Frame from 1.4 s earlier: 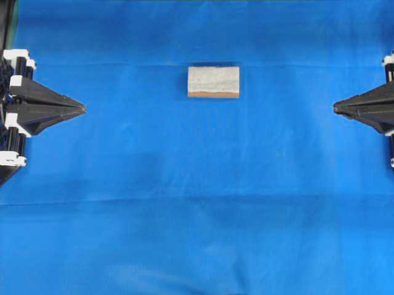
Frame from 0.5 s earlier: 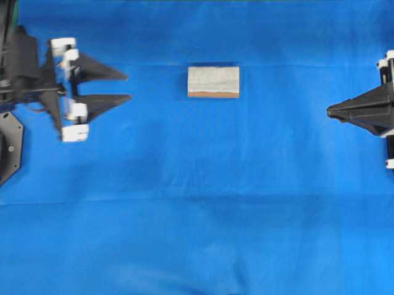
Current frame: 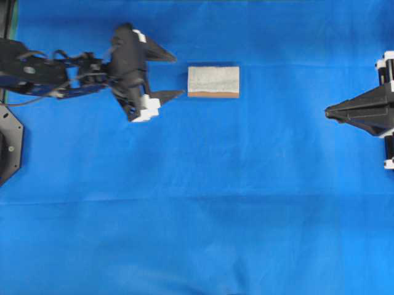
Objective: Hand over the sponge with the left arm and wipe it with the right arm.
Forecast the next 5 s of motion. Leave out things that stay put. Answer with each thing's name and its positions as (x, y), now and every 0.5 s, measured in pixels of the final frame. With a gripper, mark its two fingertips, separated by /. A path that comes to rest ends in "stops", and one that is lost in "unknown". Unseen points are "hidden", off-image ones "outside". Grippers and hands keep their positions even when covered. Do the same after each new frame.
grey and orange sponge: (214, 82) (214, 82) (214, 82) (212, 84) (207, 103) (204, 127) (204, 127) stops
robot's left gripper: (176, 55)/(185, 97) (196, 61)/(204, 99) (199, 64)/(207, 99) (200, 77)/(203, 92) (194, 100)/(198, 116) (191, 120)/(194, 137) stops
robot's right gripper: (333, 121)/(332, 107) (329, 122)/(328, 108) (328, 123)/(327, 108) (327, 123)/(326, 109) (319, 116)/(318, 103) (314, 116)/(314, 102) (283, 130)/(282, 116) (238, 157)/(236, 108) (213, 149)/(214, 104) (209, 148)/(211, 105) (211, 136)/(211, 117)

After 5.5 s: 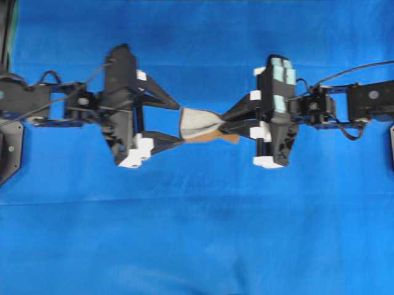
grey and orange sponge: (208, 126) (220, 129) (219, 141) (219, 149) (220, 129) (221, 106) (214, 144) (218, 120) (220, 97) (214, 174) (215, 138)
robot's left gripper: (181, 106)/(187, 145) (133, 94)/(133, 136) (129, 92)/(129, 136) stops
robot's right gripper: (221, 135)/(221, 116) (234, 137)/(234, 118) (229, 146)/(230, 128) (228, 157)/(228, 141) (227, 131)/(229, 116) (230, 114)/(233, 99) (226, 173)/(226, 158) (225, 129)/(228, 114) (228, 109)/(232, 94) (223, 185)/(223, 169) (223, 144)/(225, 129)

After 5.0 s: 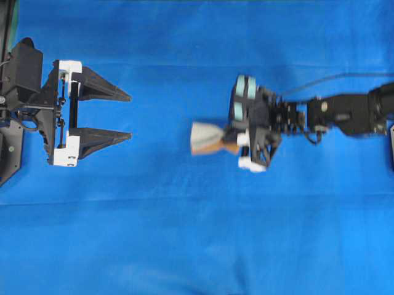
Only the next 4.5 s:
grey and orange sponge: (215, 138) (216, 120) stops
robot's left gripper: (129, 95)/(129, 138) (129, 95)/(129, 139) (129, 95)/(129, 139) (129, 96)/(129, 139) (129, 95)/(129, 139) (129, 96)/(129, 139) (113, 91)/(111, 136) (62, 88)/(56, 136) (52, 99)/(46, 144) (49, 101)/(43, 146)
robot's right gripper: (223, 143)/(225, 127) (225, 124)/(228, 109) (225, 124)/(228, 110) (223, 136)/(230, 101) (228, 127)/(235, 86) (237, 123)/(243, 80) (252, 119)/(258, 73) (323, 113)/(327, 64) (359, 126)/(362, 80) (361, 128)/(364, 82)

